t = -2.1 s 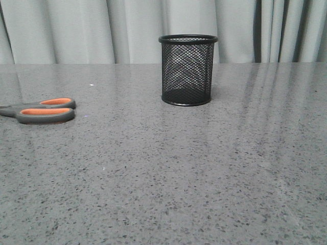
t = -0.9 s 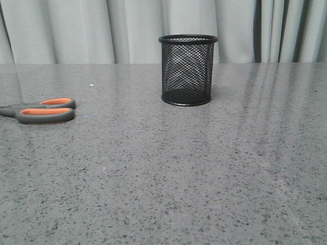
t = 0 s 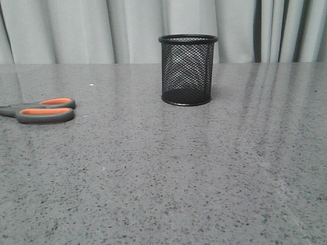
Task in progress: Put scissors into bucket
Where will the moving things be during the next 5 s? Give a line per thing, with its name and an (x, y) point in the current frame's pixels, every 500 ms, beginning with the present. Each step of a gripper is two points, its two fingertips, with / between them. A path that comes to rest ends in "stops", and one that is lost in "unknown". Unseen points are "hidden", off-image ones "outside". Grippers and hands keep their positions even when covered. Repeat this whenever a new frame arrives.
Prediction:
robot's left gripper: outside outside outside outside outside outside outside outside (5, 108)/outside stops

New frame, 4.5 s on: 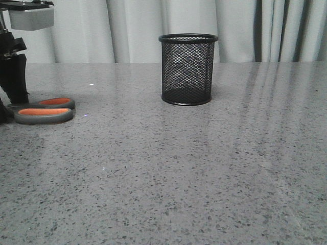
grey and orange scissors: (34, 111) hidden hidden hidden hidden hidden hidden hidden hidden (195, 8) (203, 21)
robot's left gripper: (7, 107)/outside (5, 108)/outside (1, 20)/outside outside outside outside outside outside outside outside outside

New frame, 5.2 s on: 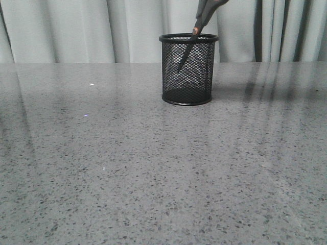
grey and orange scissors: (200, 23) (201, 31) (211, 33) stops

